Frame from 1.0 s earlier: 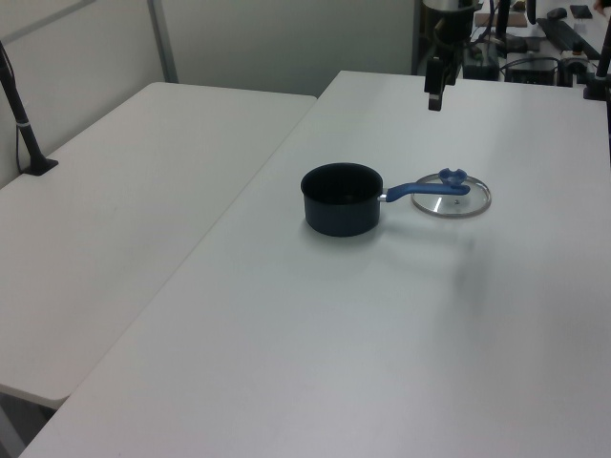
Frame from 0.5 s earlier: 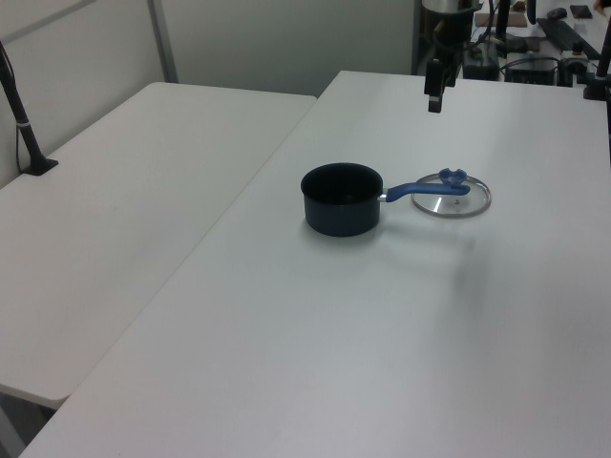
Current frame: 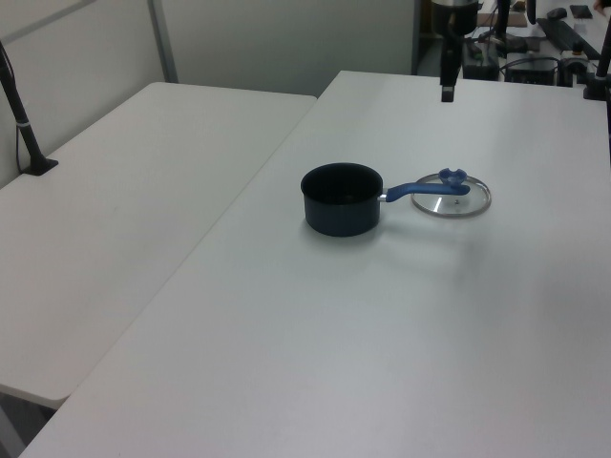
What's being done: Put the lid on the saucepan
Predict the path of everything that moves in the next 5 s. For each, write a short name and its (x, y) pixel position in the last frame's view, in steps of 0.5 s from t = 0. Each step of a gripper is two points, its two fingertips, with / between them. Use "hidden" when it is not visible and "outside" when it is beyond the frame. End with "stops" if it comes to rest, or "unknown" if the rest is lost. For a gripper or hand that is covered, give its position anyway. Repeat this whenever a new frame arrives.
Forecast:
glass lid with blue knob: (452, 194) (452, 194) (452, 194) (452, 194) (451, 193) (435, 159) (404, 129) (358, 159) (346, 165) (344, 175) (346, 182)
gripper: (451, 79)/(447, 102) (470, 112)/(478, 132) (463, 155)/(471, 176) (458, 163)/(459, 182) (455, 174)/(455, 190) (445, 156)/(445, 168) (408, 113)/(401, 123) (366, 144)/(356, 153) (356, 149)/(346, 159) (353, 159)/(343, 170) (357, 153)/(341, 169)

